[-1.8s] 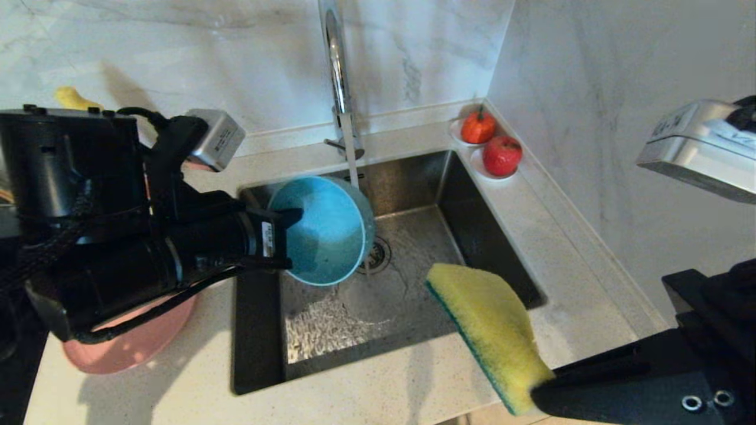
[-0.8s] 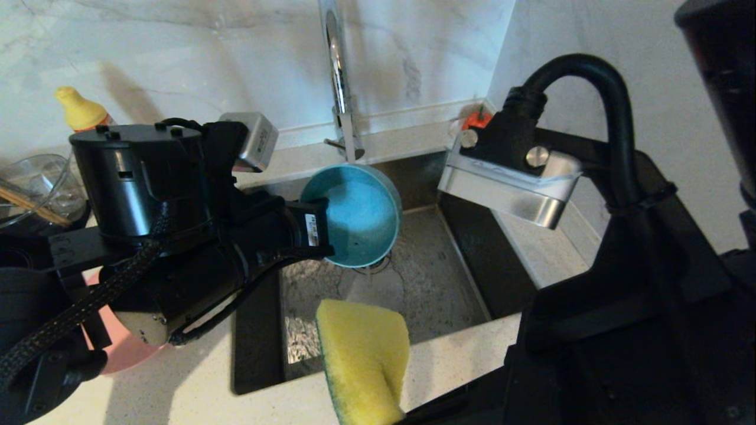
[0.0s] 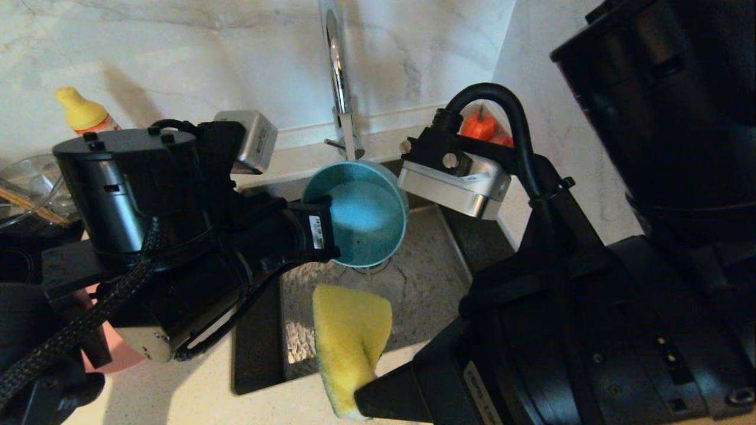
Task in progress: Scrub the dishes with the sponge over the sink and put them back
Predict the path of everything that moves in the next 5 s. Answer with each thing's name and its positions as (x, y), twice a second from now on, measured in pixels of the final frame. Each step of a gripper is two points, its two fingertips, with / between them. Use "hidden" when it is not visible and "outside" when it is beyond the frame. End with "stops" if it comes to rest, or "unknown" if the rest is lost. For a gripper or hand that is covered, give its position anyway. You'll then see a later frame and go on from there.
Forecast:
blue bowl: (356, 215) (348, 218) (347, 218) (351, 219) (350, 214) (347, 207) (344, 201) (337, 222) (343, 235) (348, 219) (348, 194)
yellow and green sponge: (351, 347) (373, 301) (374, 247) (363, 240) (362, 233) (363, 224) (365, 216) (365, 208) (369, 217) (372, 215) (363, 238)
robot's left gripper: (323, 198)/(325, 198) (318, 203)/(320, 203) (316, 203)/(319, 203) (322, 203)/(325, 203) (323, 197)/(325, 197) (323, 183)/(325, 183) (312, 187)/(314, 187) (309, 209)/(312, 210) (318, 226)/(320, 226) (318, 204)/(320, 204) (318, 183)/(320, 183)
robot's right gripper: (344, 403)/(346, 401) (369, 340)/(371, 339) (372, 262)/(374, 262) (348, 244)/(350, 245) (342, 240)/(344, 241) (333, 240)/(335, 240) (363, 231)/(364, 231) (373, 190)/(375, 191) (372, 182)/(373, 182) (370, 213)/(372, 213) (368, 258)/(369, 258)

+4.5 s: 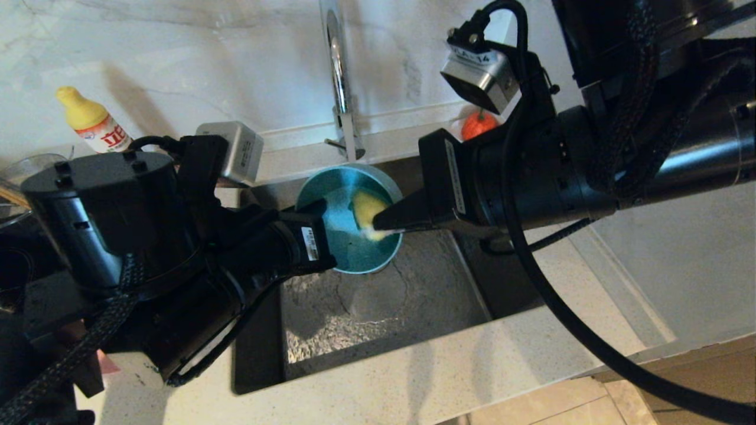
blue bowl: (348, 218) (348, 193) (342, 187) (343, 198) (345, 210) (345, 201) (342, 187) (337, 184) (330, 182) (332, 189) (337, 212)
yellow and green sponge: (372, 215) (362, 237) (353, 220) (369, 188) (374, 195) (374, 200) (362, 203) (359, 198) (364, 190) (367, 184) (377, 179)
robot's left gripper: (318, 202)/(321, 202) (318, 182)/(321, 182) (313, 177)/(315, 177) (312, 187)/(314, 187) (316, 206)/(318, 206) (314, 190)/(316, 190) (311, 177)/(313, 177) (306, 172)/(308, 172) (298, 170)/(300, 170) (298, 174)/(301, 174) (311, 196)/(313, 196)
robot's right gripper: (371, 218)/(373, 219) (366, 261)/(367, 261) (342, 234)/(344, 234) (375, 168)/(376, 168) (382, 156)/(383, 157) (379, 185)/(381, 185) (367, 217)/(369, 217) (344, 208)/(346, 208) (367, 191)/(368, 191) (380, 174)/(382, 175) (386, 144)/(387, 144)

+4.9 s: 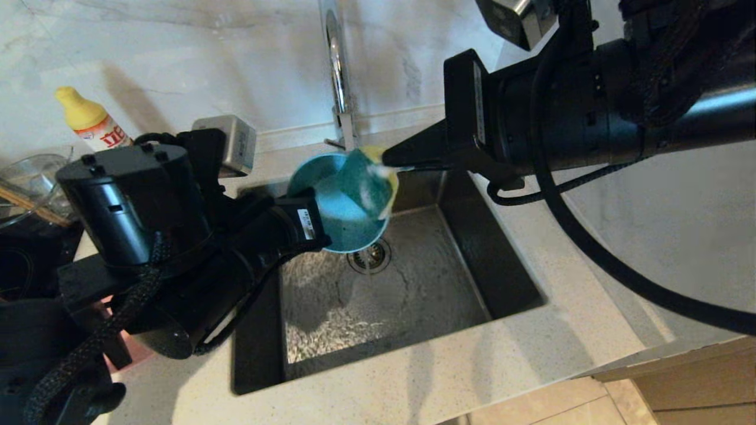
blue bowl: (339, 203) (332, 237) (323, 271) (308, 286) (327, 254) (332, 245) (339, 236) (341, 241) (339, 251) stops
yellow and green sponge: (367, 182) (403, 170) (436, 165) (451, 196) (453, 213) (454, 220) stops
robot's left gripper: (308, 191)/(310, 191) (316, 207)/(318, 208) (292, 262)/(294, 262) (283, 285)/(285, 285) (306, 263)/(308, 263) (308, 255)/(310, 255) (317, 248)/(318, 248) (320, 250)/(321, 250) (317, 264)/(319, 264) stops
robot's right gripper: (381, 152)/(383, 153) (415, 128)/(416, 129) (454, 151)/(455, 152) (466, 198)/(467, 198) (471, 215)/(472, 215) (472, 220)/(473, 220) (471, 223)/(472, 223) (473, 223)/(474, 223) (476, 219)/(477, 219) (476, 221)/(478, 221) (476, 225)/(477, 225)

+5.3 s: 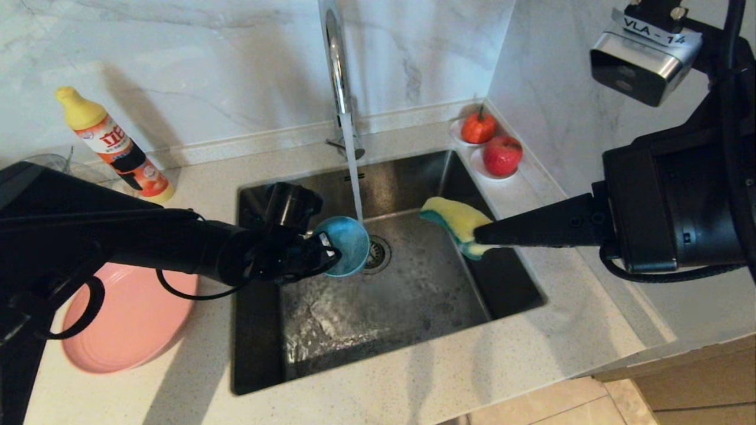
blue bowl: (339, 247) (342, 247) (335, 247) (307, 237) (271, 191) (255, 158) (251, 132) (233, 105) (223, 95) (235, 122) (245, 186)
yellow and green sponge: (458, 226) (463, 222) (470, 221) (480, 223) (490, 230) (506, 246) (513, 256) (511, 263) (509, 270) (511, 276) (531, 293)
robot's left gripper: (319, 259)/(321, 258) (321, 259)/(323, 259) (319, 265)/(320, 264) (284, 248)/(285, 247) (246, 196)/(247, 195) (224, 154)/(226, 154) (227, 134)/(230, 133) (199, 102)/(202, 101) (187, 88)/(190, 88) (202, 116)/(205, 116) (222, 190)/(224, 190)
robot's right gripper: (476, 228)/(477, 228) (483, 223)/(484, 223) (490, 223)/(490, 224) (503, 223)/(504, 224) (514, 232)/(514, 232) (533, 251)/(534, 251) (540, 265)/(540, 265) (537, 269)/(538, 269) (532, 284)/(533, 284) (536, 285)/(537, 285) (558, 300)/(558, 300)

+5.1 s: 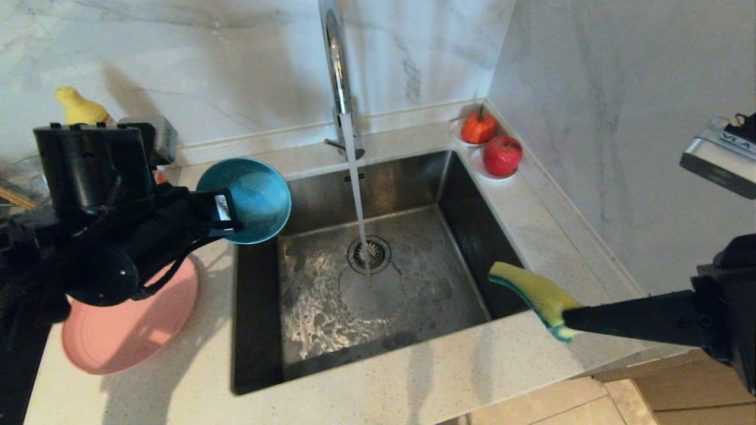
blue bowl: (243, 201) (143, 207) (99, 200) (59, 192) (17, 219) hidden hidden hidden (0, 331) stops
yellow and green sponge: (537, 299) (560, 318) (569, 327) (578, 336) (572, 339) (560, 338) (551, 334) (547, 335) (540, 333) stops
robot's left gripper: (213, 197)/(215, 196) (118, 217)/(121, 216) (17, 244)/(20, 243) (23, 217)/(26, 215) outside outside outside outside outside outside outside
robot's right gripper: (566, 312)/(566, 312) (591, 335)/(592, 335) (604, 350)/(605, 349) (615, 356)/(615, 355) (605, 359)/(606, 358) (592, 360)/(592, 359) (578, 351)/(579, 351) (573, 354)/(574, 353) (563, 349)/(563, 349) stops

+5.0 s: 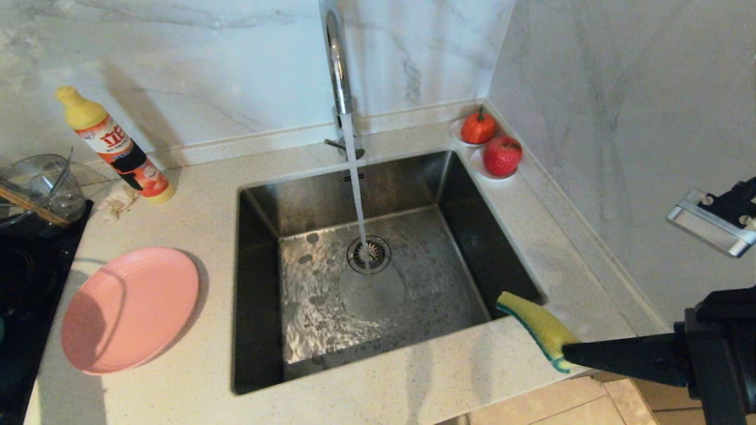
yellow and green sponge: (540, 331) (546, 336) (550, 341) (556, 344) (565, 347) (565, 353) (564, 355) (563, 357) (561, 363) stops
robot's left gripper: outside outside outside outside/(1, 308) (21, 322)/(45, 308) (23, 336)/(78, 306) (42, 336)/(105, 301) (46, 338)/(111, 300) (54, 338)/(119, 298) (57, 337)/(121, 297) (64, 334)/(117, 302)
robot's right gripper: (565, 347)/(565, 347) (572, 353)/(573, 352) (575, 357)/(575, 356) (581, 361)/(582, 361) (590, 365)/(590, 365) (589, 372)/(590, 372) (588, 373)/(589, 373) (586, 376)/(587, 375) (585, 383)/(585, 382) stops

